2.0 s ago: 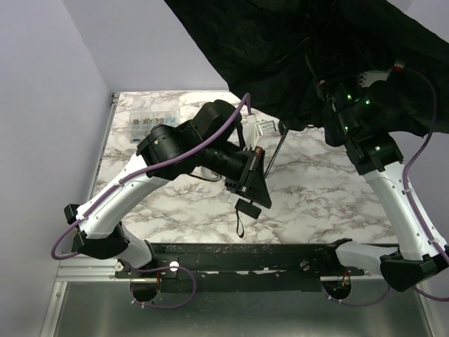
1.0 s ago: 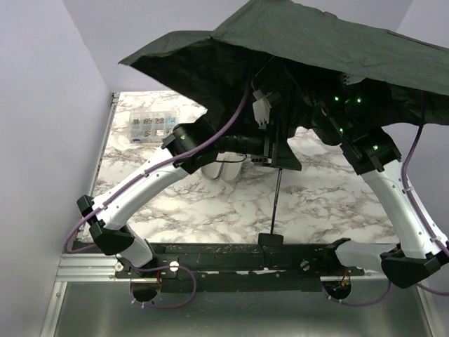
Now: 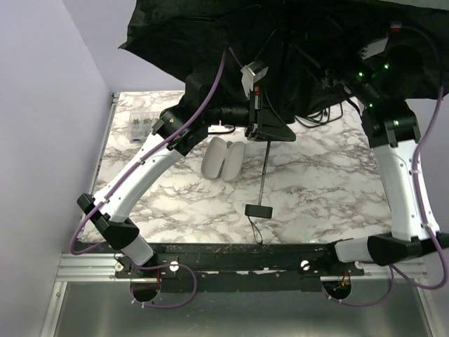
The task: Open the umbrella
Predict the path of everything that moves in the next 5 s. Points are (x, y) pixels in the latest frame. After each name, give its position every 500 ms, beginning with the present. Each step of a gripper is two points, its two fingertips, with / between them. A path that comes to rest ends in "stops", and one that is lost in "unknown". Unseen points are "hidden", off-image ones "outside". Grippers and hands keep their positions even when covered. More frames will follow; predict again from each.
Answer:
dark green folding umbrella: (298, 56) (302, 55) (301, 54) (301, 54) (304, 53) (309, 51) (323, 55) (323, 62) (325, 55) (316, 48) (315, 46)
robot's left gripper: (295, 136)/(295, 135) (295, 138)/(295, 137) (296, 136)/(297, 136) (296, 136)/(297, 136) (302, 141)/(302, 140) (283, 156)/(298, 153) (279, 195)/(282, 195) (282, 200)/(282, 200) (288, 198)/(288, 198) (292, 192)/(292, 192) (288, 197)/(288, 197)
robot's right gripper: (298, 43)/(300, 58) (290, 45)/(287, 53) (286, 42)/(285, 46) (286, 40)/(285, 45) (289, 44)/(289, 44) (300, 44)/(300, 44) (311, 38)/(311, 39) (314, 45)/(313, 46) (316, 35)/(316, 36) (304, 25)/(304, 26) (309, 12)/(309, 14)

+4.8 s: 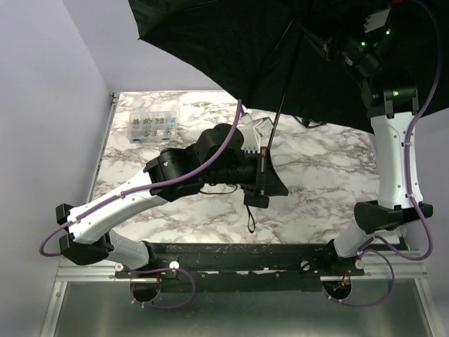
dark green folding umbrella: (312, 48) (320, 42) (328, 36) (348, 65) (350, 70) (345, 68) (341, 64) (337, 46) (342, 21) (338, 20) (337, 21)
robot's left gripper: (287, 198)/(287, 198) (297, 191)/(297, 191) (307, 188)/(307, 188) (299, 209)/(299, 209) (293, 205)/(293, 205) (295, 202)/(295, 202) (295, 199)/(295, 199) (297, 189)/(297, 189) (301, 174)/(301, 174) (295, 187)/(295, 187) (299, 185)/(299, 185)
robot's right gripper: (306, 20)/(306, 22) outside outside (360, 32)/(357, 42) (354, 42)/(348, 62) (333, 53)/(327, 73) (326, 43)/(323, 53) (333, 12)/(331, 17) outside outside outside

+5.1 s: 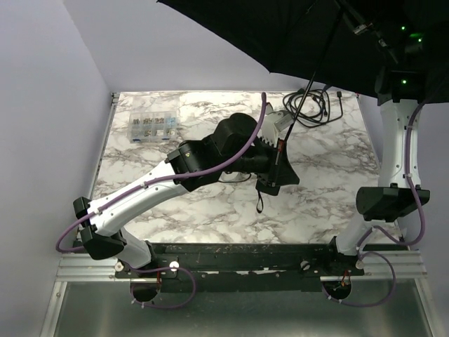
dark green folding umbrella: (337, 21) (357, 39) (355, 50) (343, 61) (315, 58) (313, 51) (316, 44) (312, 46) (312, 44) (324, 32) (330, 16)
robot's left gripper: (298, 186)/(298, 186) (279, 174)/(290, 180) (264, 183)/(286, 196) (254, 197)/(268, 210) (259, 165)/(275, 178) (270, 169)/(290, 177) (290, 167)/(290, 167) (292, 160)/(293, 161) (287, 164)/(288, 164) (284, 150)/(285, 150) (275, 154)/(276, 155)
robot's right gripper: outside (369, 8)/(366, 11) (365, 18)/(364, 20) (336, 32)/(336, 35) (307, 41)/(309, 43) (311, 29)/(311, 31) (308, 10)/(305, 19) (302, 30)/(301, 34) (303, 14)/(301, 17) outside outside

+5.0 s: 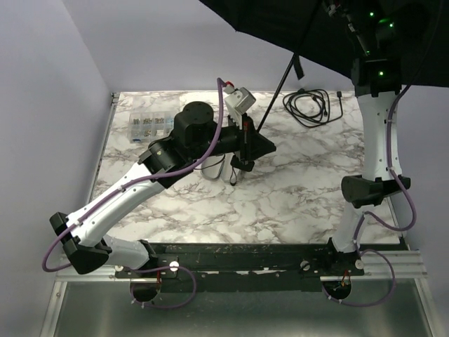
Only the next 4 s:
dark green folding umbrella: (330, 15) (330, 13) (351, 22) (361, 34) (337, 81) (332, 83) (323, 88) (316, 105) (310, 125)
robot's left gripper: (276, 154)/(276, 155) (275, 156)/(275, 156) (273, 157)/(281, 166) (265, 169)/(283, 183) (258, 175)/(276, 184) (210, 173)/(233, 177) (160, 174)/(187, 168) (132, 173)/(157, 159) (117, 180)/(137, 160)
robot's right gripper: outside outside outside outside (349, 12)/(351, 12) (340, 31)/(342, 31) (324, 55)/(326, 56) (298, 93)/(301, 94) (292, 112)/(295, 112)

